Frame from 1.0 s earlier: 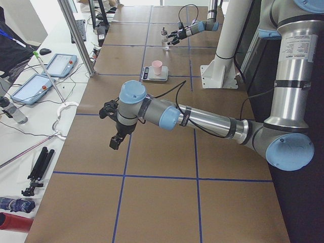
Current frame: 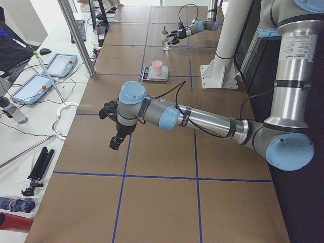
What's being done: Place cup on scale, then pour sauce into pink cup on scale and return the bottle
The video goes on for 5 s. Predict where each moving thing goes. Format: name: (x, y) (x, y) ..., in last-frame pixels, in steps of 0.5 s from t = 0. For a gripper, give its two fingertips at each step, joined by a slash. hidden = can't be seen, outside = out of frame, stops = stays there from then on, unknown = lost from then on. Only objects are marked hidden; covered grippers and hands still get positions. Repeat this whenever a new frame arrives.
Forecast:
robot's left gripper: (116, 148)/(128, 135) (116, 148)/(128, 135) (116, 148)/(128, 134) (116, 147)/(128, 134) (116, 147)/(128, 134) (116, 147)/(128, 134) (116, 147)/(128, 133) (116, 146)/(128, 132) (116, 146)/(128, 133) (120, 150)/(132, 136) (123, 153)/(134, 138)
robot's right gripper: (168, 44)/(168, 38) (171, 44)/(170, 38) (176, 41)/(174, 36) (176, 37)/(174, 33) (168, 33)/(167, 28) (156, 29)/(155, 24) (147, 22)/(146, 17) (144, 6)/(144, 2) (154, 5)/(153, 1) (162, 8)/(161, 4) (162, 8)/(161, 4)

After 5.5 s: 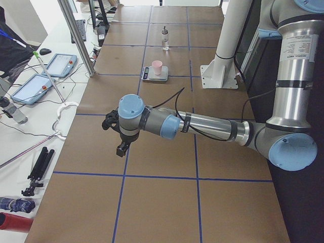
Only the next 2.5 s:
robot's left gripper: (124, 154)/(134, 139) (125, 157)/(135, 142) (133, 167)/(140, 149) (137, 169)/(143, 151) stops

